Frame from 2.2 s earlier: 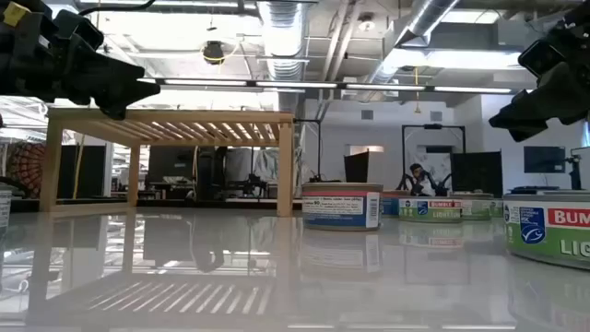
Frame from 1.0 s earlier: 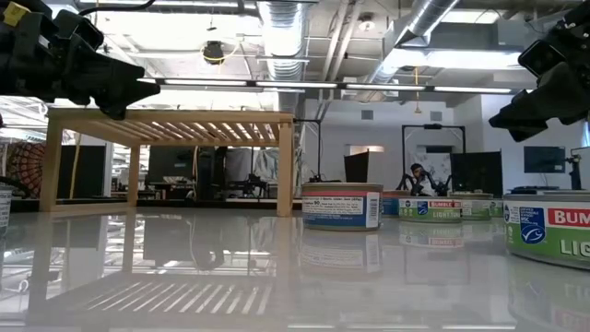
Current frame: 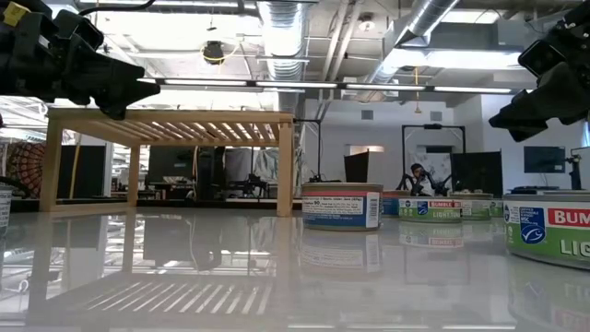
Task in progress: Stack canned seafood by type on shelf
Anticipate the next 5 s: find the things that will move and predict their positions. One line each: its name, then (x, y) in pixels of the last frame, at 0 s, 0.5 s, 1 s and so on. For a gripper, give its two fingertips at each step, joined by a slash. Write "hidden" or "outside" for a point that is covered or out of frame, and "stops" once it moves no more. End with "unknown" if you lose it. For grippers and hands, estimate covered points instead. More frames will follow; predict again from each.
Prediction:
robot's left gripper: (157, 105)/(144, 92) (157, 105)/(144, 92) (157, 105)/(144, 93) (157, 105)/(144, 92) (157, 105)/(144, 92) (157, 105)/(144, 92) (156, 107)/(145, 90) (156, 104)/(147, 90) (171, 66)/(163, 52) (217, 95)/(220, 77) (284, 146)/(299, 131)
robot's right gripper: (501, 117)/(490, 125) (501, 117)/(490, 125) (487, 87)/(477, 97) (467, 86)/(462, 94) (462, 60)/(458, 68) (438, 87)/(438, 91) (449, 132)/(450, 133) (454, 140)/(455, 141) (453, 140)/(454, 141) (431, 122)/(432, 125) (419, 154)/(421, 156)

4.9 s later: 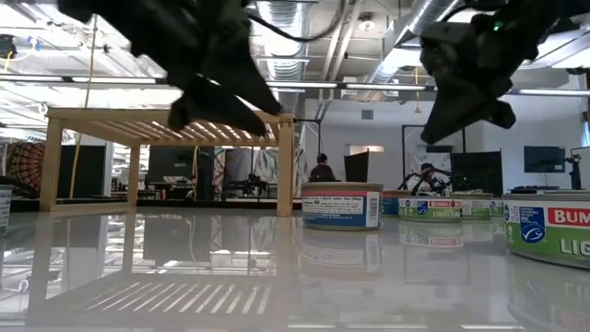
blue and pink seafood can: (342, 207) (342, 207) (336, 206) (330, 206) (329, 206) (332, 206) (334, 207) stops
robot's left gripper: (272, 134)/(285, 118) (293, 175)/(311, 162) (295, 175)/(312, 163) (294, 176)/(310, 165) (284, 184)/(300, 174) (283, 187)/(300, 176) (283, 187)/(299, 178) (284, 186)/(300, 177) (259, 200)/(287, 190) (257, 195)/(291, 179) (268, 176)/(303, 149)
robot's right gripper: (423, 144)/(425, 146) (392, 176)/(397, 179) (371, 184)/(382, 192) (361, 187)/(374, 198) (356, 188)/(369, 199) (363, 194)/(370, 200) stops

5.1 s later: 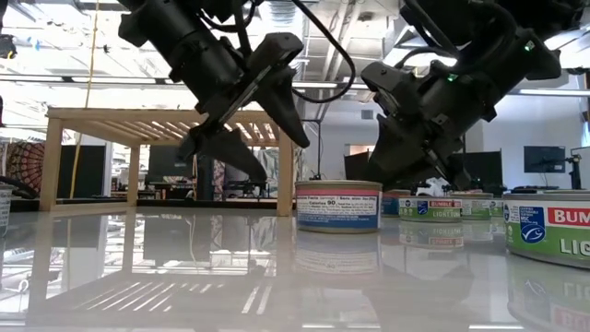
blue and pink seafood can: (338, 207) (344, 206) (349, 206) (354, 206) (361, 207) (363, 206) (363, 203) (364, 201) (364, 198) (365, 194) (366, 190)
robot's left gripper: (267, 177)/(305, 147) (270, 176)/(313, 138) (310, 219)/(354, 173) (312, 216)/(355, 170) (314, 214)/(358, 167) (315, 213)/(359, 166) (314, 215)/(358, 167) (314, 213)/(357, 166) (314, 213)/(357, 165) (318, 207)/(360, 158) (318, 208)/(360, 159)
robot's right gripper: (365, 198)/(371, 202) (370, 192)/(375, 196) (376, 196)/(382, 199) (381, 198)/(386, 202) (384, 199)/(386, 200) (384, 200)/(386, 201) (385, 200)/(386, 201) (391, 204)/(392, 205) stops

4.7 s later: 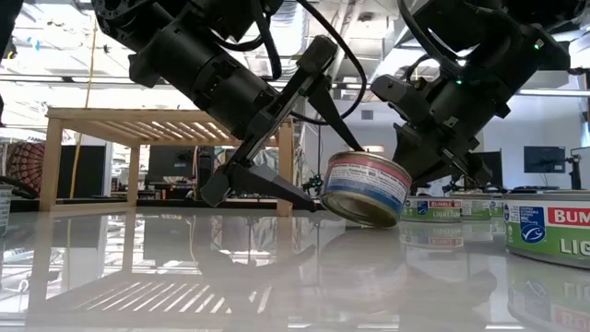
robot's left gripper: (316, 207)/(359, 158) (335, 225)/(375, 172) (350, 226)/(389, 169) (320, 226)/(363, 181) (326, 181)/(365, 142) (331, 169)/(373, 141) (339, 180)/(383, 155) (339, 180)/(381, 156) (327, 188)/(368, 173) (334, 184)/(363, 179) (339, 187)/(361, 179)
robot's right gripper: (393, 206)/(394, 207) (389, 204)/(391, 205) (397, 210)/(398, 210) (387, 199)/(389, 200) (387, 198)/(388, 199) (386, 198)/(387, 198) (392, 199)/(393, 200) (443, 176)/(444, 176) (480, 160)/(481, 161) stops

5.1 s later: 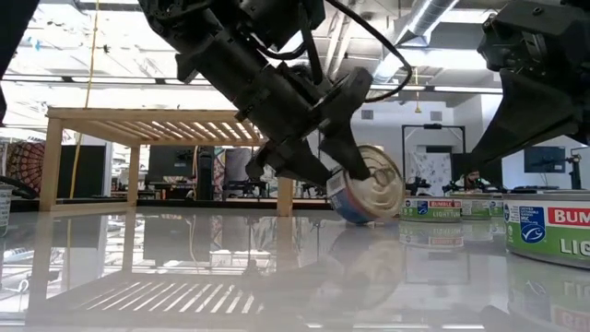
blue and pink seafood can: (366, 184) (410, 78) (264, 30) (183, 74) (171, 101) (163, 108) (155, 105) (150, 107) (151, 107) hidden hidden
robot's left gripper: (344, 187)/(367, 175) (381, 80)/(397, 53) (247, 37)/(257, 21) (170, 77)/(184, 68) (165, 102)/(178, 93) (166, 118)/(176, 106) (145, 108)/(156, 96) (141, 113)/(156, 97) (153, 117)/(167, 99) (158, 78)/(168, 56) (179, 22)/outside
robot's right gripper: (477, 158)/(478, 159) (478, 159)/(479, 160) (478, 160)/(479, 161) (476, 161)/(477, 162) (476, 163)/(477, 163) (477, 162)/(477, 163) (476, 161)/(477, 162) (475, 160)/(476, 161) (474, 157)/(475, 158) (475, 157)/(476, 157) (460, 159)/(461, 160)

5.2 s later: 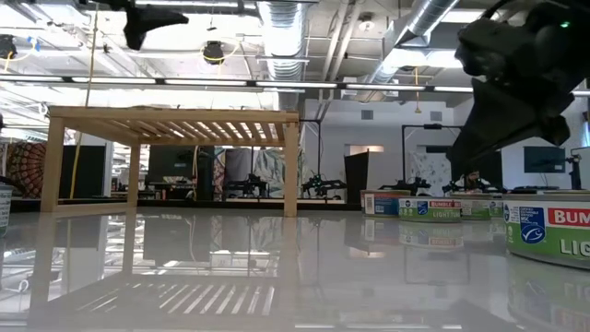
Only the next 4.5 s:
green Bumble Bee tuna can: (431, 209) (431, 209) (431, 209) (431, 209) (411, 210) (400, 211) stops
robot's left gripper: (193, 21)/outside (218, 45)/(215, 18) (228, 93)/(235, 62) (243, 155)/(262, 132) (248, 167)/(267, 143) (251, 163)/(270, 138) (252, 163)/(271, 135) (271, 144)/(288, 113) (292, 163)/(312, 136) (295, 160)/(316, 133)
robot's right gripper: (451, 160)/(452, 160) (443, 159)/(444, 160) (442, 168)/(445, 170) (420, 186)/(424, 187) (417, 207)/(418, 207) (391, 184)/(392, 184) (448, 134)/(448, 135) (505, 184)/(506, 184) (428, 150)/(428, 152) (439, 172)/(444, 182)

